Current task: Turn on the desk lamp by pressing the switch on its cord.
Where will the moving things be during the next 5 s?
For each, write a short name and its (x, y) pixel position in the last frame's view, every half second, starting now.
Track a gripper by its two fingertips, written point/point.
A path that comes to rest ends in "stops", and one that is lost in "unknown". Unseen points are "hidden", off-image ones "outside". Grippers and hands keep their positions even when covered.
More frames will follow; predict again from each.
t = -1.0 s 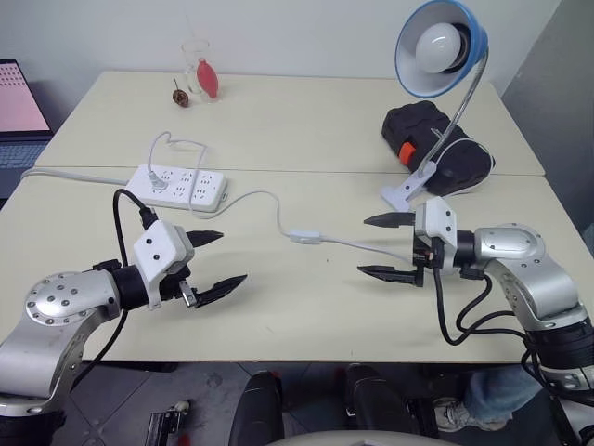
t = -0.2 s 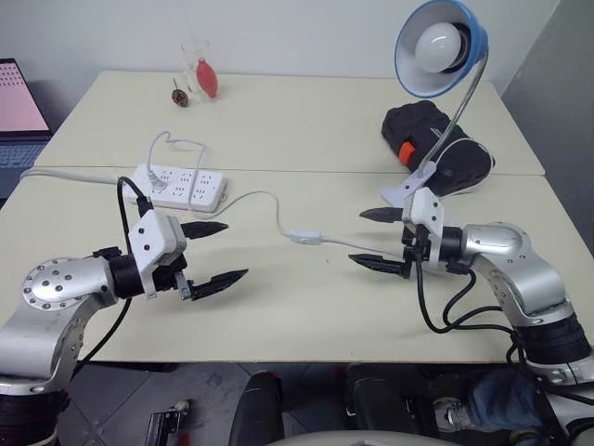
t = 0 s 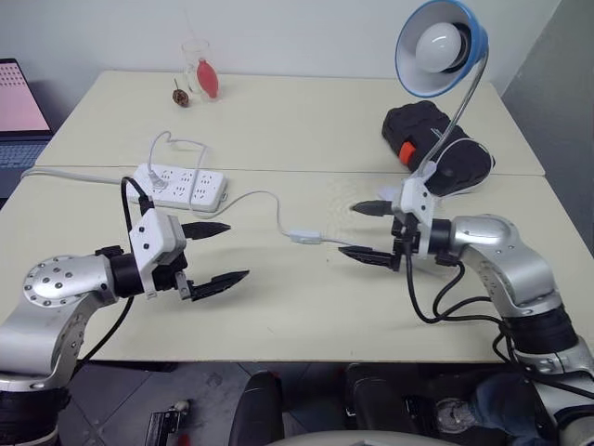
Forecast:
white inline cord switch: (305, 237) (305, 237) (305, 237) (304, 239) (301, 242) (301, 251) (300, 257) (301, 260) (303, 260) (302, 259) (296, 263)
left gripper: (231, 227)/(250, 271) (240, 243)/(254, 289) (242, 246)/(256, 292) (241, 242)/(257, 288) (242, 235)/(260, 280) (272, 230)/(286, 277) (288, 235)/(300, 281) (298, 251)/(302, 271) (302, 253)/(305, 267) (300, 248)/(304, 267) (291, 239)/(299, 276)
right gripper: (350, 208)/(338, 248) (320, 211)/(309, 247) (310, 224)/(302, 255) (310, 231)/(305, 251) (313, 236)/(309, 248) (312, 243)/(310, 257) (312, 250)/(309, 265) (312, 252)/(310, 266) (314, 251)/(312, 265) (313, 250)/(311, 264) (307, 254)/(305, 269)

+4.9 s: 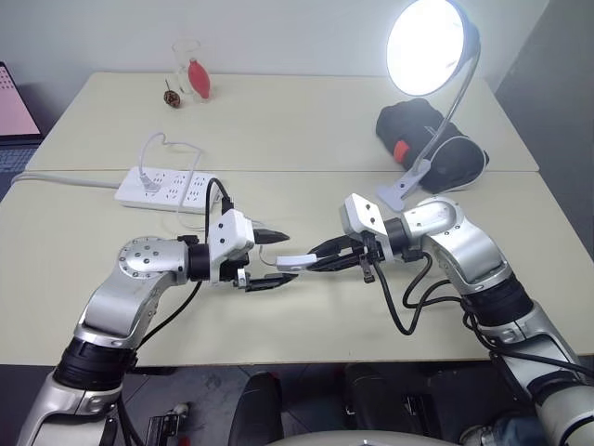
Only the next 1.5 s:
white inline cord switch: (296, 263) (295, 265) (296, 254) (296, 243)
left gripper: (291, 238)/(299, 274) (294, 245)/(301, 284) (268, 240)/(280, 278) (243, 235)/(259, 271)
right gripper: (307, 254)/(305, 269) (306, 255)/(304, 269) (309, 241)/(308, 260) (312, 227)/(312, 251)

